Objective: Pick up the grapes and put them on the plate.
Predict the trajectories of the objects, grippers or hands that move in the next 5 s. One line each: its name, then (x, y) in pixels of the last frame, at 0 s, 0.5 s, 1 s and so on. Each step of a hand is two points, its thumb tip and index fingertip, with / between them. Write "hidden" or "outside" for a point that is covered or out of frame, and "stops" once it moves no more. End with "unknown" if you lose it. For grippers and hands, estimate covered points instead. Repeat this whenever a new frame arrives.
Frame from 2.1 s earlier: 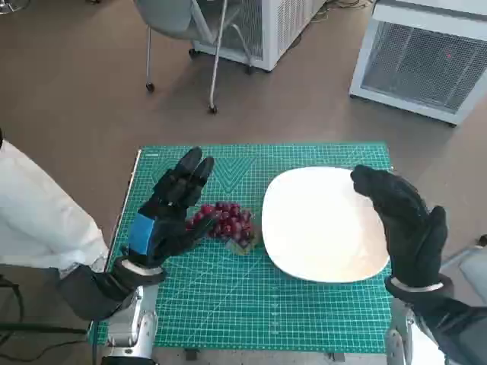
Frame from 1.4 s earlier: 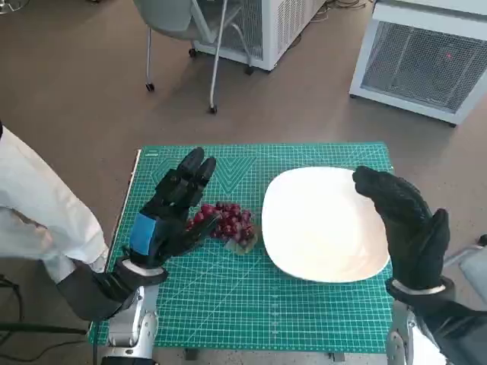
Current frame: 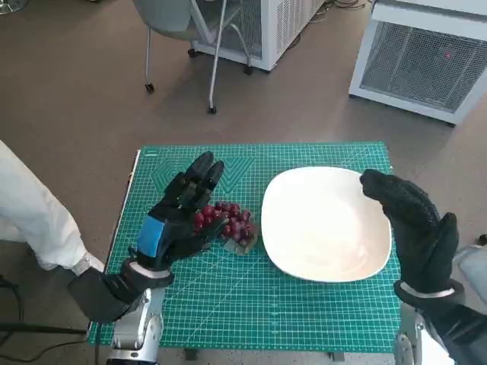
left robot hand: (226, 219)/(221, 162) (217, 228)/(216, 161) (204, 231)/(215, 159) (209, 232)/(227, 164) (215, 232)/(236, 170) (221, 233)/(242, 181) (224, 235)/(246, 190) (225, 237)/(247, 199) (224, 237)/(245, 202) (224, 236)/(242, 206) (223, 236)/(241, 208)

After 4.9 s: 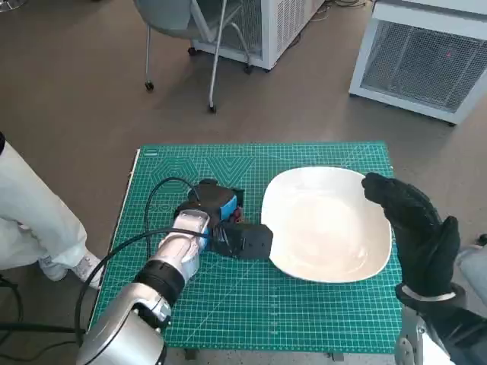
bunch of red grapes: (222, 222) (222, 222) hidden (227, 188) (228, 176) (231, 173) (282, 191) (329, 191) (339, 197) (339, 200) (339, 223)
left robot hand: (224, 236)/(241, 208) (222, 235)/(240, 208) (221, 229)/(240, 203) (225, 208)/(245, 177) (228, 192)/(250, 157) (228, 188)/(253, 151) (278, 206)/(304, 170) (321, 206)/(357, 167) (330, 212)/(366, 174) (331, 215)/(367, 181) (333, 219)/(373, 177)
right robot hand in black glove: (452, 217)/(365, 179) (452, 217)/(364, 178) (452, 216)/(364, 178) (452, 214)/(364, 176) (452, 212)/(364, 174) (454, 213)/(366, 175) (470, 213)/(378, 172) (485, 217)/(403, 171) (485, 221)/(409, 173) stops

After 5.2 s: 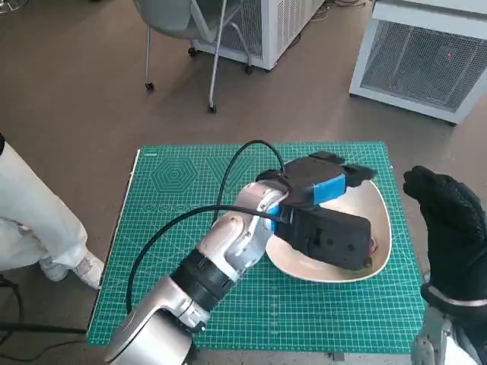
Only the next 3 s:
left robot hand: (335, 221)/(376, 173) (337, 213)/(379, 154) (296, 208)/(326, 148) (251, 203)/(268, 142) (207, 197)/(210, 136) (202, 203)/(205, 144) (199, 210)/(204, 151)
right robot hand in black glove: (485, 221)/(406, 173) (485, 220)/(405, 173) (485, 220)/(402, 172) (485, 221)/(399, 171) (485, 222)/(397, 170) (484, 218)/(391, 170) (482, 213)/(385, 169)

